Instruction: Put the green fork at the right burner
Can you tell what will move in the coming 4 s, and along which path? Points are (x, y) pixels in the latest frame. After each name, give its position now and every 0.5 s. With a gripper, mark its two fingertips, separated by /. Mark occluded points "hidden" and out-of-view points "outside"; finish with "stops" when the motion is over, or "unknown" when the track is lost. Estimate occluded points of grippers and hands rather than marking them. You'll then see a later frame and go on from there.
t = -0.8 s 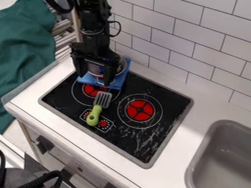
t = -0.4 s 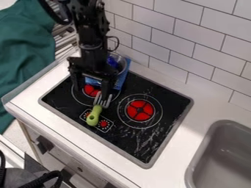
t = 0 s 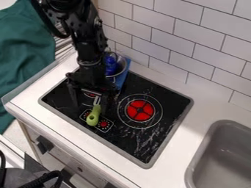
green-handled gray spatula: (98, 108) (98, 108) (90, 106) (97, 104) (110, 103) (132, 101) (155, 99) stops
black robot gripper: (76, 106)/(104, 115) (79, 110)/(103, 116) (82, 109)/(95, 113) (88, 108)/(101, 112) (101, 106)/(113, 110) (124, 104)/(135, 109) (146, 101)/(157, 107) (144, 99)/(160, 109) (141, 96)/(164, 111)

